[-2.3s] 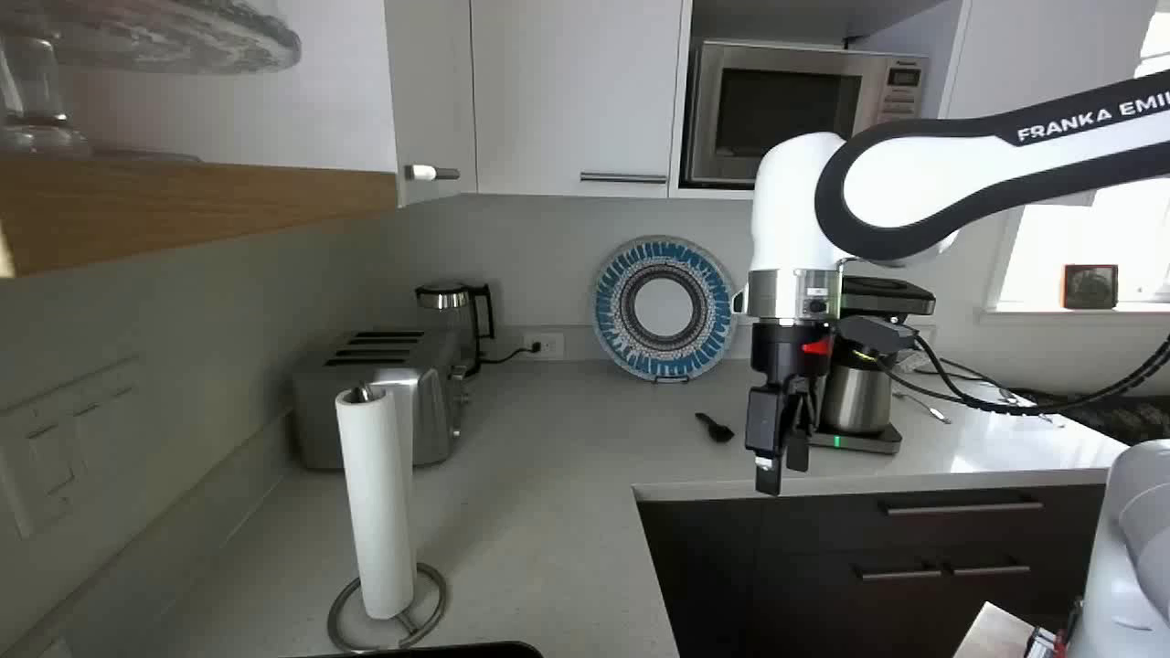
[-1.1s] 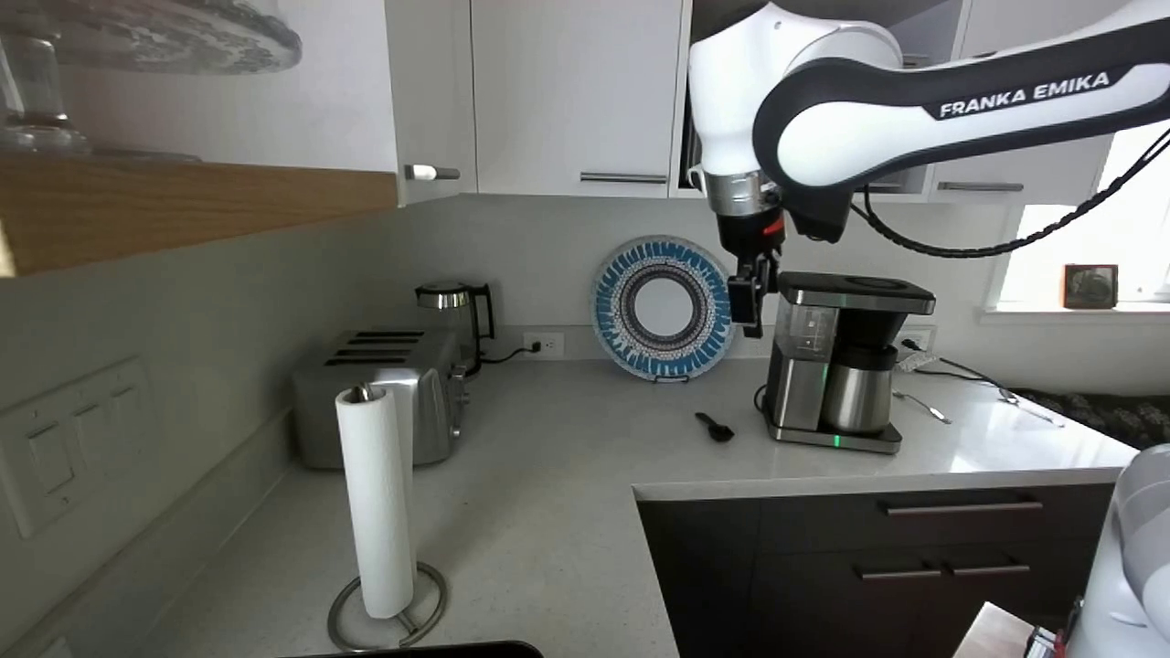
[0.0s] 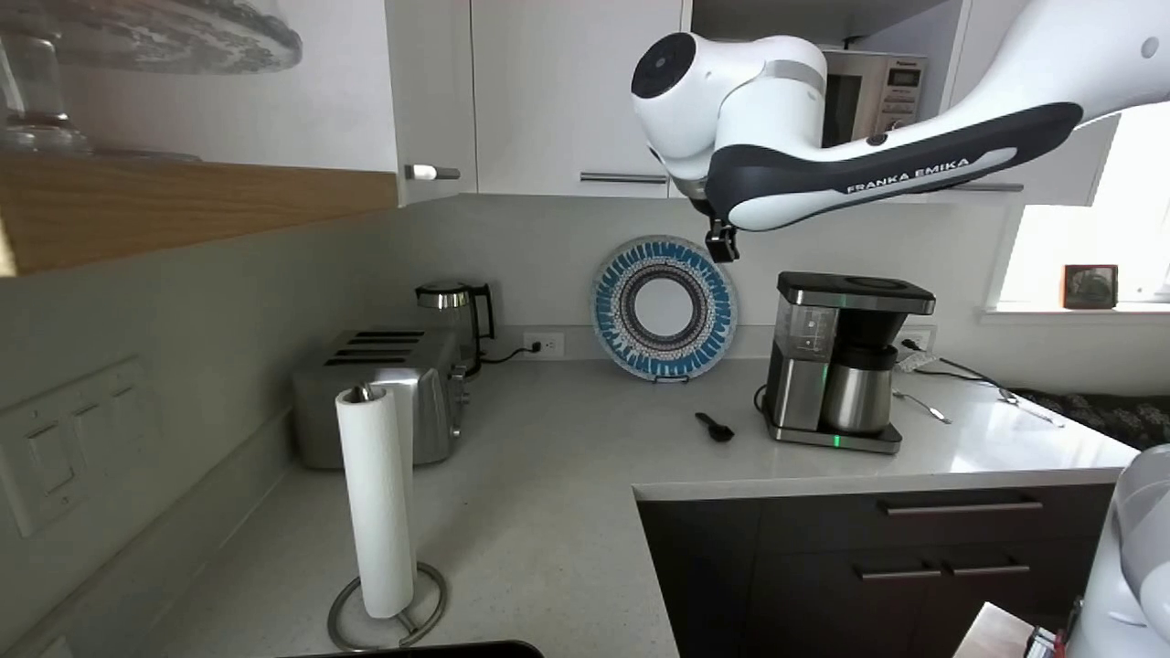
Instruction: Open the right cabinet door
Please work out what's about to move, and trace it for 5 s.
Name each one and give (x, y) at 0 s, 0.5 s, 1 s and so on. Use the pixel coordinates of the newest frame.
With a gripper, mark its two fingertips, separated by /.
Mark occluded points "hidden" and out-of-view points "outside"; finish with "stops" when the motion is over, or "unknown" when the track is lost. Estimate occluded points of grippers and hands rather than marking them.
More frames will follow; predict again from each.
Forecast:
gripper: (740, 202)/(735, 253) (709, 164)/(709, 215) (698, 160)/(697, 208) (696, 155)/(695, 203) (679, 152)/(677, 197) (667, 157)/(665, 183) (656, 166)/(654, 186) stops

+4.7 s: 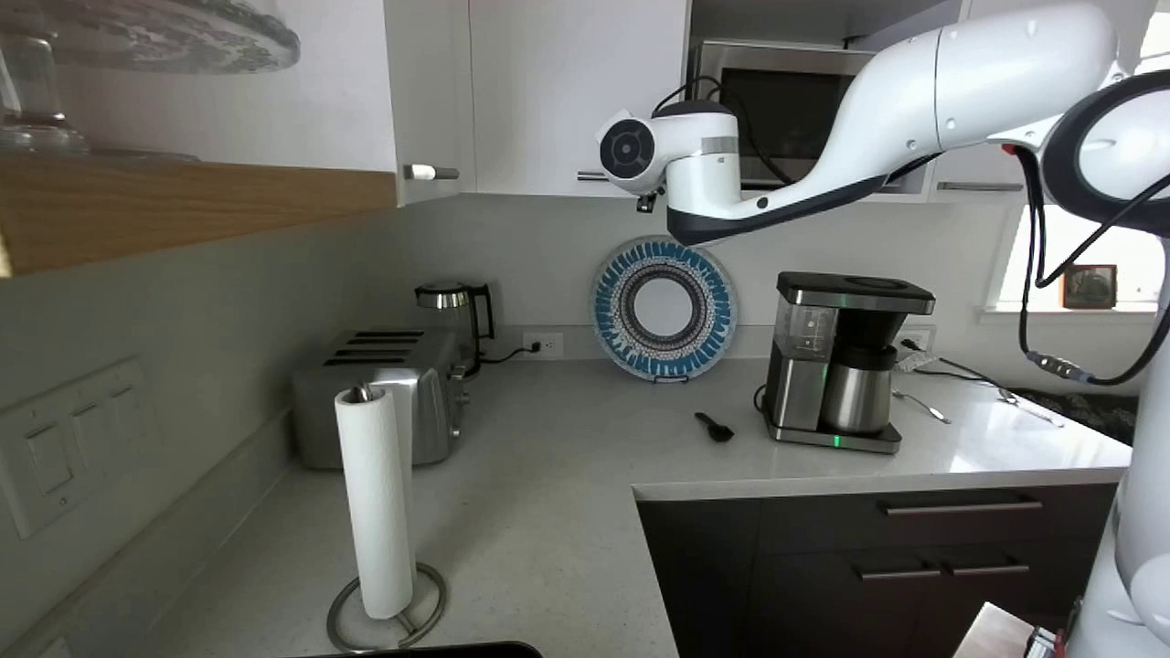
white cabinet door: (574, 97) (571, 97) (560, 97) (539, 98) (526, 99) stops
gripper: (657, 172)/(655, 182) (649, 170)/(647, 182) (617, 168)/(615, 180) (556, 147)/(553, 177) (527, 97)/(513, 161) (523, 35)/(500, 95) (485, 118)/(474, 177) (554, 93)/(563, 151) (623, 97)/(637, 144) (680, 113)/(680, 148) (708, 92)/(688, 121)

